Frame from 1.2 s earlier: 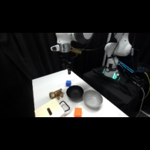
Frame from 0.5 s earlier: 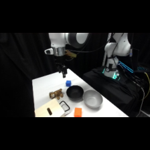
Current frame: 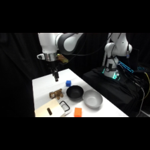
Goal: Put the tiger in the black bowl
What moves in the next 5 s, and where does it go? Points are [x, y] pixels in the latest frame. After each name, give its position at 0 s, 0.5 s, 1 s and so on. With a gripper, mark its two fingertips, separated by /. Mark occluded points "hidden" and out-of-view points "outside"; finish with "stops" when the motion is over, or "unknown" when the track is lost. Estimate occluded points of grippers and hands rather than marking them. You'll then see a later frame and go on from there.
plush tiger toy: [56, 94] [56, 94] [56, 94] [56, 94] [56, 94] [56, 94] [55, 91] [55, 83] [63, 80] [71, 82] [74, 88]
gripper: [54, 75]/[57, 81] [55, 81]/[57, 87] [55, 87]/[57, 93] [56, 89]/[58, 95] [57, 92]/[58, 97] [56, 93]/[56, 95] [56, 91]/[56, 92] [55, 83]/[56, 83] [64, 80]/[65, 81] [71, 82]/[72, 83] [74, 86]/[75, 87]

